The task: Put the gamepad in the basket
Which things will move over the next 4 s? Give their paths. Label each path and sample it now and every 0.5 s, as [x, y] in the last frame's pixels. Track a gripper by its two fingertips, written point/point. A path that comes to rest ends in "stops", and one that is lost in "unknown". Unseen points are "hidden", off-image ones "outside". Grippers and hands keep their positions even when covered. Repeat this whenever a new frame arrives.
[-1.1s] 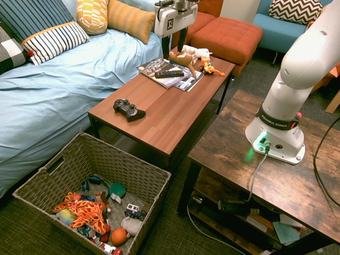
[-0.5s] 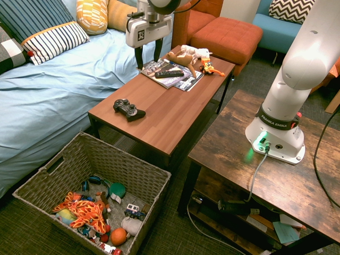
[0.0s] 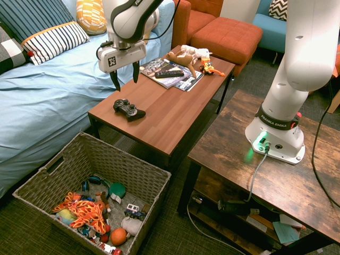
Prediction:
black gamepad: [129, 110] [129, 110] [129, 110] [129, 110] [126, 108] [104, 98] [92, 128] [93, 161] [99, 184]
robot gripper: [118, 90]/[135, 83] [118, 105]/[133, 96] [118, 113]/[134, 105] [119, 115]/[133, 107] [117, 112]/[129, 105] [96, 106]/[107, 96] [84, 138]/[93, 125] [84, 166]/[93, 152] [87, 177]/[96, 161]

